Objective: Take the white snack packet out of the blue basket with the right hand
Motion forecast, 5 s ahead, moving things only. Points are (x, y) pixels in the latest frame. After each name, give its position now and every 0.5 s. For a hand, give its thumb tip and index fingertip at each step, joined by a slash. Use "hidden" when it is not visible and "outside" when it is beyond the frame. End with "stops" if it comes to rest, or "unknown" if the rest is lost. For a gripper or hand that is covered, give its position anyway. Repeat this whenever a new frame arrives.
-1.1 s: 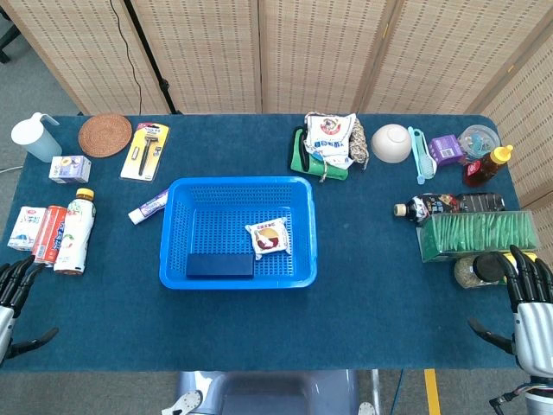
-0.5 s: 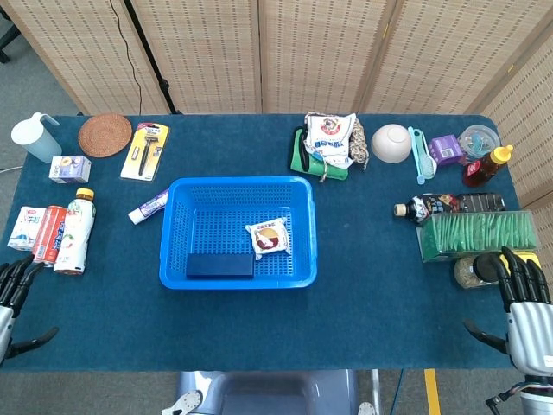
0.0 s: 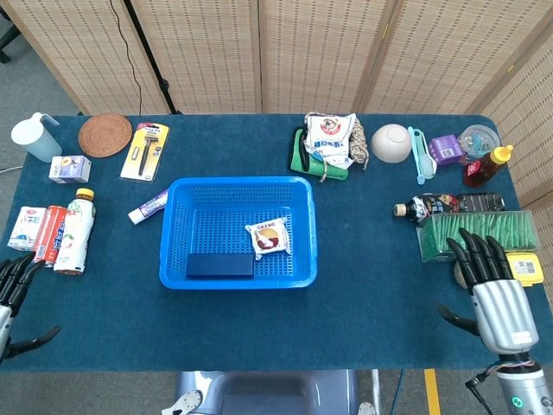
white snack packet: (269, 238) (269, 238) (269, 238) (269, 238) (269, 238) (269, 238) (269, 238) (270, 239) (263, 234) (292, 206) (355, 200)
left robot hand: (60, 328)/(45, 261) (58, 322)/(40, 255) (55, 316)/(36, 249) (57, 310)/(37, 244) (56, 308)/(37, 242) (56, 306)/(37, 240) (58, 304)/(39, 239) (59, 304)/(41, 239) (60, 307)/(43, 241) stops
right robot hand: (437, 307)/(448, 239) (365, 273)/(352, 208) (302, 252)/(272, 193) (272, 252)/(241, 200) (275, 252)/(246, 207) (279, 253)/(251, 212) (280, 254)/(252, 217) (278, 254)/(254, 222) (270, 249)/(247, 214) (301, 225)/(281, 183) (363, 218)/(348, 179)

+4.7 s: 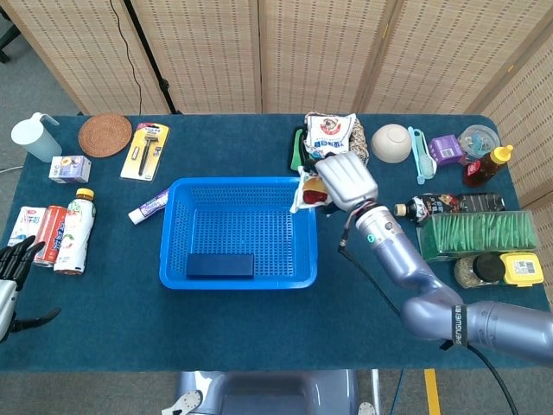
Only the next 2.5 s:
white snack packet: (314, 190) (383, 207) (367, 229) (357, 237) (353, 241) (353, 241)
right robot hand: (324, 210)/(306, 167) (389, 224)/(377, 187) (374, 242)/(359, 209) (369, 251)/(346, 207) (371, 252)/(347, 206) (394, 259)/(375, 201)

